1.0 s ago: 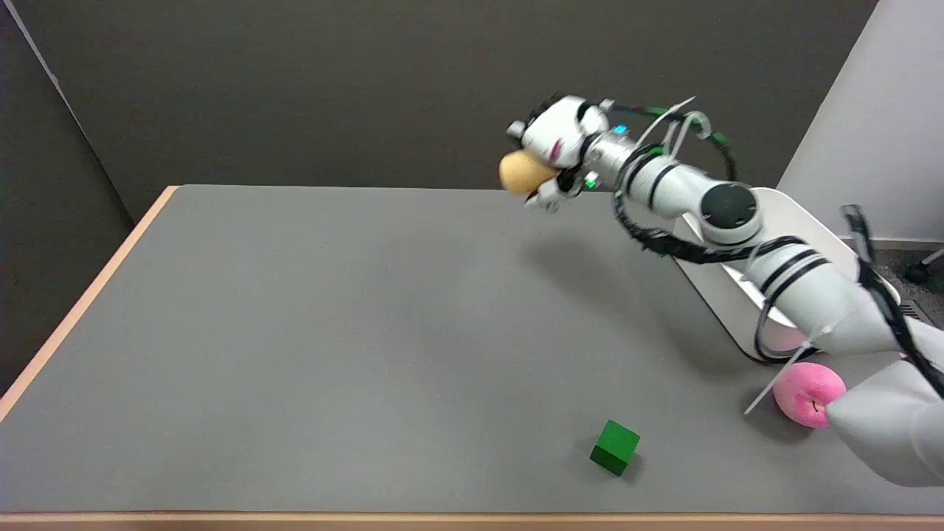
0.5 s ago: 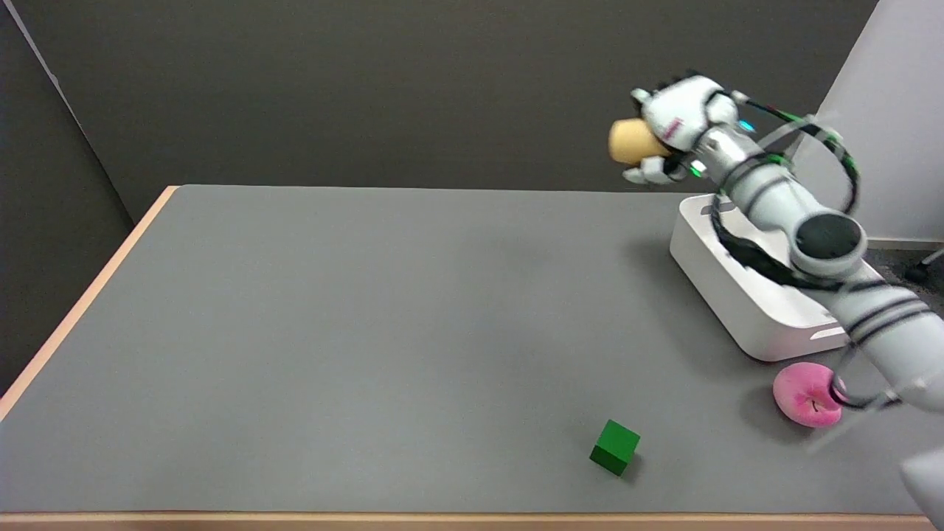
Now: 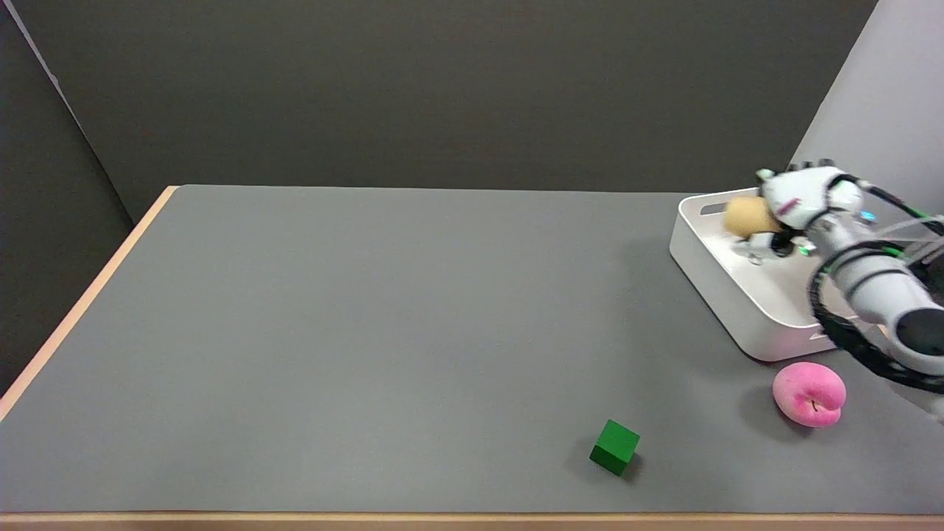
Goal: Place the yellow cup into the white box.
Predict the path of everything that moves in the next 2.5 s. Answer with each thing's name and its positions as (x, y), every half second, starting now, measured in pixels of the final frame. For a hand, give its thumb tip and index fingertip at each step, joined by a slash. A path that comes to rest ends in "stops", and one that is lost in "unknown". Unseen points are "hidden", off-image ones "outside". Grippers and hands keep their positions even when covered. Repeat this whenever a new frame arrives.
yellow cup: (754, 217) (807, 215) (776, 235) (763, 254) (760, 249) (757, 244)
white five-fingered robot hand: (736, 246)/(760, 183) (791, 245)/(819, 180) (767, 261)/(770, 202) (742, 282)/(739, 208) (717, 209)/(718, 152) (692, 137)/(696, 95)

